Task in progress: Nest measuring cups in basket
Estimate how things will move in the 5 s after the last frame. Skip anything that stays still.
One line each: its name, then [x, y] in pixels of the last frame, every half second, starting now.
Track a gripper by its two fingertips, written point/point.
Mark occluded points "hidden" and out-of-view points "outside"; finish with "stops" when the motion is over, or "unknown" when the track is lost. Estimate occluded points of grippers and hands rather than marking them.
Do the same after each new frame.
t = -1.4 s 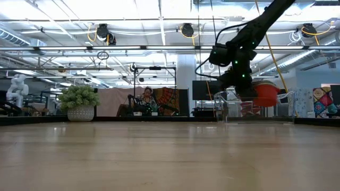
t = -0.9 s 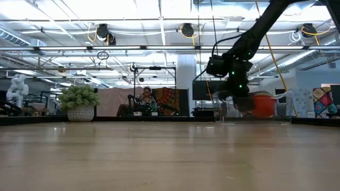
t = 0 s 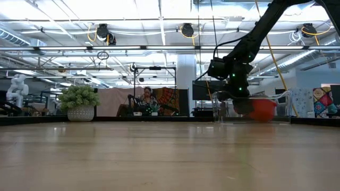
robot's right gripper: [240, 110]/[240, 109] [240, 113]/[239, 109] [239, 109]/[237, 102] [237, 99]/[236, 92] [238, 100]/[238, 93] [248, 97]/[251, 93] [254, 91]/[258, 88] [255, 73]/[255, 74] [280, 98]/[279, 98] [273, 108]/[273, 108] [273, 113]/[273, 113]

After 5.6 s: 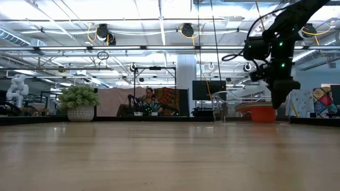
robot's left gripper: outside outside outside outside [78, 4]/[78, 4] [90, 24]/[90, 24] [95, 28]/[95, 28] [98, 43]/[98, 43] [92, 40]/[92, 40] [85, 47]/[85, 47] [87, 54]/[86, 53]
robot's right gripper: [274, 109]/[274, 109] [264, 80]/[264, 80] outside [280, 22]/[280, 22] [274, 30]/[274, 30] [261, 42]/[261, 42] [257, 45]/[257, 45] [257, 50]/[257, 50] [258, 53]/[258, 53] stops

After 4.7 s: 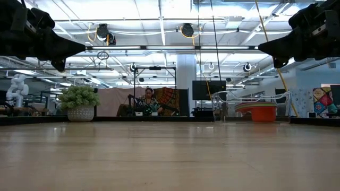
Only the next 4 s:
robot's left gripper: [85, 48]/[85, 48] [87, 55]/[86, 54] stops

